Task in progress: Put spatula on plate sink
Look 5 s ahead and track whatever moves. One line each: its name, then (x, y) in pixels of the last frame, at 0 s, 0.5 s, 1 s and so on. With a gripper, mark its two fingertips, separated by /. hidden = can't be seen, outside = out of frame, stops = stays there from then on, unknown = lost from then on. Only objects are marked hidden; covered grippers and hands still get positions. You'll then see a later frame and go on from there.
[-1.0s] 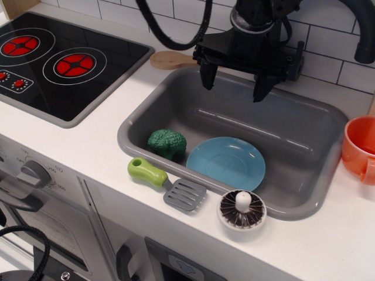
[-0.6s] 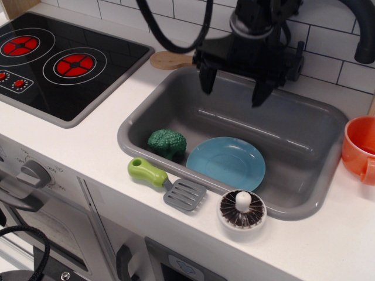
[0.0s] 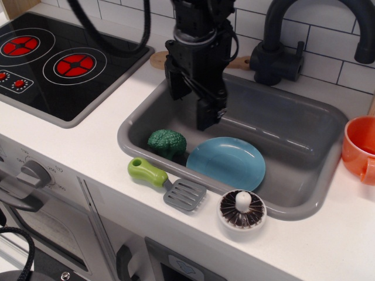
green-handled grey spatula: (168, 184) (168, 184) (168, 184) (168, 184) (168, 184) (167, 186) (167, 190) (190, 152) (221, 132) (236, 146) (239, 156)
black robot gripper: (176, 99)/(202, 129) (168, 104)/(160, 144) (146, 131)/(124, 171) (146, 150)/(121, 190) (157, 166)/(132, 207) (162, 177)/(145, 209) (161, 184)/(152, 203) (179, 149)/(175, 167) (204, 132)/(207, 149) (213, 152)/(223, 167) (217, 164)/(229, 179)

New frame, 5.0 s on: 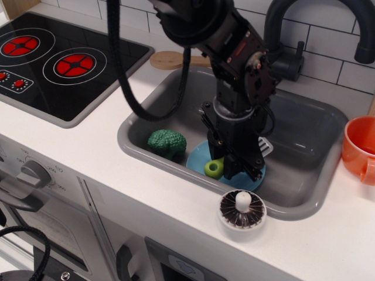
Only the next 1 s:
green-handled grey spatula: (239, 156) (237, 166) (237, 167)
black robot gripper: (217, 164)/(229, 179) (215, 173)/(229, 187) (207, 169)/(237, 188)

